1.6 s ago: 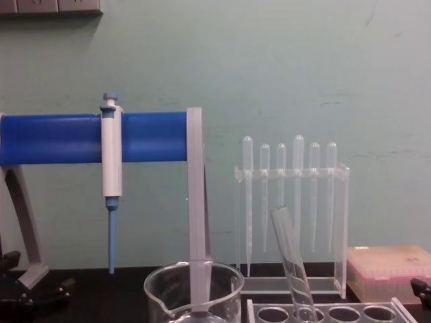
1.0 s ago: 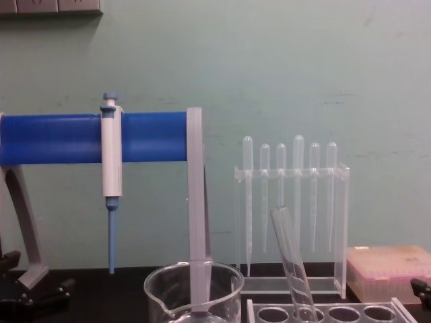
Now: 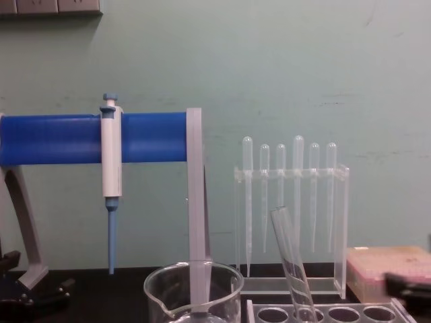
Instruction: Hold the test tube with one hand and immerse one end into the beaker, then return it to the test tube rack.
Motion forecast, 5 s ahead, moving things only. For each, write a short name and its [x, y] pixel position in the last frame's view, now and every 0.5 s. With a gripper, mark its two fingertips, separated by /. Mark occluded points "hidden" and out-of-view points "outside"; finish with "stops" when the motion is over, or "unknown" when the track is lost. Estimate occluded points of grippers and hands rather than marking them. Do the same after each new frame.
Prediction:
glass test tube: [297, 279] [297, 279] [297, 279] [301, 268] [306, 257] [310, 220] [310, 208] stops
robot's right gripper: [390, 286]/outside [278, 280]/[319, 240] [261, 268]/[300, 238] [260, 263]/[283, 246] [274, 226]/[284, 219] [284, 155]/[294, 151] stops

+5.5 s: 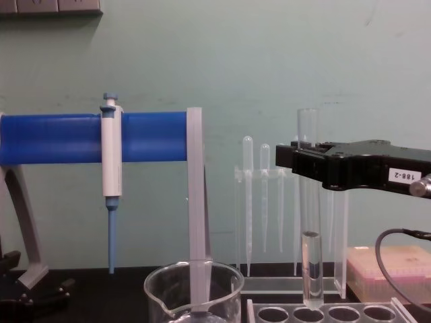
glass test tube: [310, 209] [310, 209] [310, 209] [310, 209] [309, 198] [305, 140] [302, 82] [268, 92] [215, 145] [199, 214] [195, 250]
robot's right gripper: [283, 157]/[294, 153] [283, 157]/[294, 153] [283, 157]/[294, 153] [283, 157]/[294, 153] [283, 157]/[294, 153] [283, 157]/[294, 153] [295, 40]/[307, 38] outside [179, 89]/[191, 87] [172, 162]/[184, 157] [167, 208]/[180, 202]

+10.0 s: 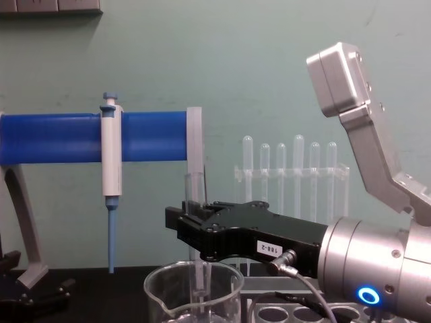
glass test tube: [199, 260] [199, 260] [199, 260] [199, 260] [199, 260] [199, 260] [199, 260] [199, 260] [199, 260] [200, 233] [239, 150]
robot's right gripper: [173, 217]/[185, 211] [173, 217]/[185, 211] [173, 217]/[185, 211] [173, 217]/[185, 211] [173, 217]/[185, 211] [173, 217]/[185, 211] [173, 217]/[185, 211] [173, 217]/[185, 211] [173, 217]/[185, 211] [174, 179]/[187, 174] [204, 81]/[217, 79]

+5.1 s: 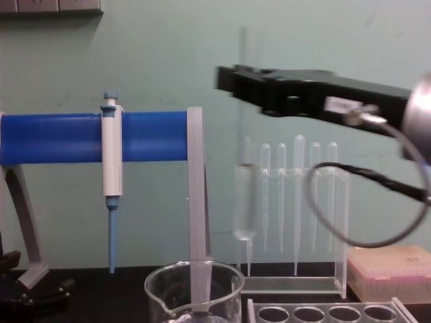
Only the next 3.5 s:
glass test tube: [247, 134] [317, 187] [316, 237] [309, 259] [303, 276] [295, 280] stops
robot's right gripper: [229, 80]/[241, 78] [295, 142]/[307, 138] [290, 187]/[301, 182] [282, 220]/[293, 214] [272, 251]/[284, 241] [286, 281]/[318, 252] [407, 256]/outside outside

